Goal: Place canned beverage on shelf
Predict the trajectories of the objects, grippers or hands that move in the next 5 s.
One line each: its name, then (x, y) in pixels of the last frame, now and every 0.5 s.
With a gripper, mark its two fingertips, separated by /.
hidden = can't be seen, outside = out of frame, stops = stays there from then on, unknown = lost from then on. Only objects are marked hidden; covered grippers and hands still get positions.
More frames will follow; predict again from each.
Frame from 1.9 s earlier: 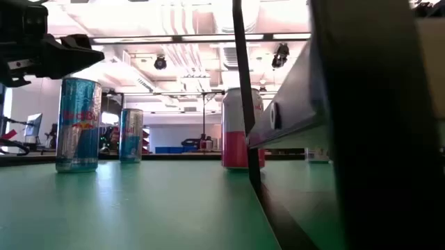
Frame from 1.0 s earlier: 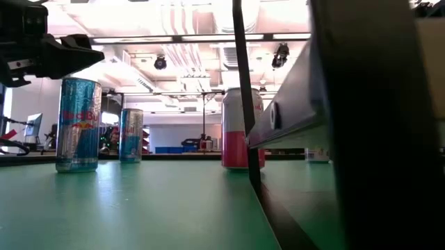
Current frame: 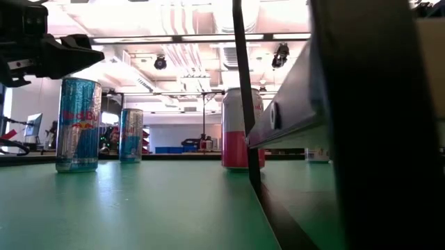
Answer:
robot's left gripper: (102, 57)/(102, 57) (102, 57)/(102, 57) (102, 57)/(102, 57) (102, 57)/(102, 57) (102, 53)/(102, 53) outside outside (141, 15)/(141, 15) (166, 36)/(166, 36) (146, 75)/(146, 75) (137, 87)/(137, 87)

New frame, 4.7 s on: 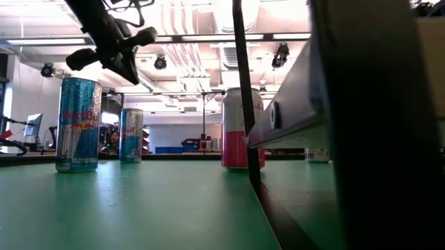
blue and silver Red Bull can: (131, 135) (131, 135) (131, 135) (131, 135) (131, 135) (131, 135) (131, 135) (132, 135) (137, 131) (142, 127) (165, 125)
robot's left gripper: (139, 84)/(139, 84) (141, 89)/(142, 89) (157, 89)/(157, 89) (147, 93)/(148, 93) (134, 99)/(145, 99) (117, 99)/(145, 101) (114, 110)/(142, 111) (119, 124)/(143, 123) (123, 125)/(139, 124) (133, 116)/(150, 115) (150, 107)/(169, 105)

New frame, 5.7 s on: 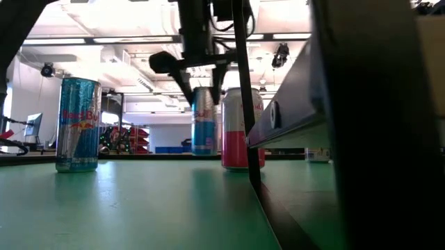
blue and silver Red Bull can: (204, 122) hidden hidden hidden hidden hidden hidden hidden hidden hidden (240, 131)
pink and white Spindrift can: (243, 129) (243, 129) (243, 129) (243, 129) (243, 129) (242, 129) (241, 128) (240, 128) (241, 128) (246, 121) (260, 93)
robot's left gripper: (196, 107)/(217, 105) (221, 107)/(242, 104) (233, 113)/(255, 110) (226, 114)/(258, 111) (215, 114)/(257, 109) (216, 110)/(261, 104) (214, 112)/(262, 107) (218, 117)/(268, 111) (223, 123)/(259, 120) (229, 115)/(266, 109) (243, 93)/(281, 82)

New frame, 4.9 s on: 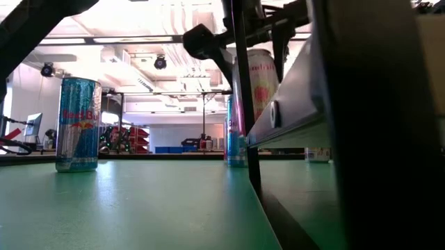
pink and white Spindrift can: (258, 95) (270, 84) (259, 94) (259, 117) (259, 124) (260, 128) (261, 129) stops
robot's left gripper: (240, 93)/(277, 84) (251, 87)/(292, 73) (242, 93)/(280, 83) (241, 111)/(278, 105) (246, 121)/(281, 115) (244, 123)/(278, 117) (242, 123)/(283, 116) (242, 100)/(288, 87) (188, 75)/(236, 69) (106, 66)/(149, 68) (50, 84)/(101, 89)

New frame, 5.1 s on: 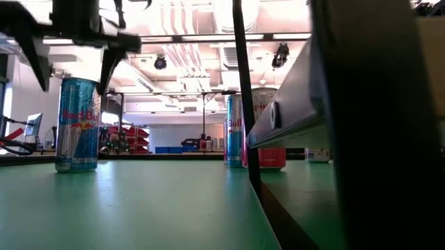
blue and silver Red Bull can: (79, 125) (79, 125) (110, 112) (144, 102) (187, 102) (201, 115) (204, 121) (204, 127) (206, 131) stops
robot's left gripper: (48, 94)/(100, 98) (55, 117)/(102, 120) (86, 116)/(115, 115) (140, 93)/(166, 94) (178, 97)/(202, 96) (194, 113)/(216, 111) (194, 117)/(216, 116) (193, 122)/(218, 121) (195, 121)/(220, 119) (182, 120)/(223, 116) (103, 81)/(157, 88)

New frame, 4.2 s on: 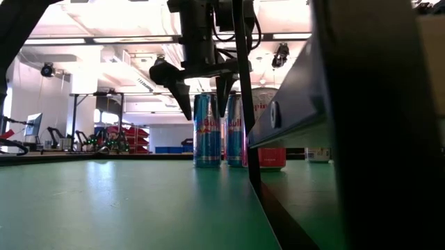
silver Diet Coke can: hidden hidden hidden hidden hidden hidden hidden hidden hidden (19, 83) (103, 94)
robot's left gripper: (191, 121)/(222, 118) (162, 113)/(209, 111) (56, 62)/(123, 70) outside/(29, 56) outside outside outside outside outside outside/(5, 72) (93, 95)/(132, 91)

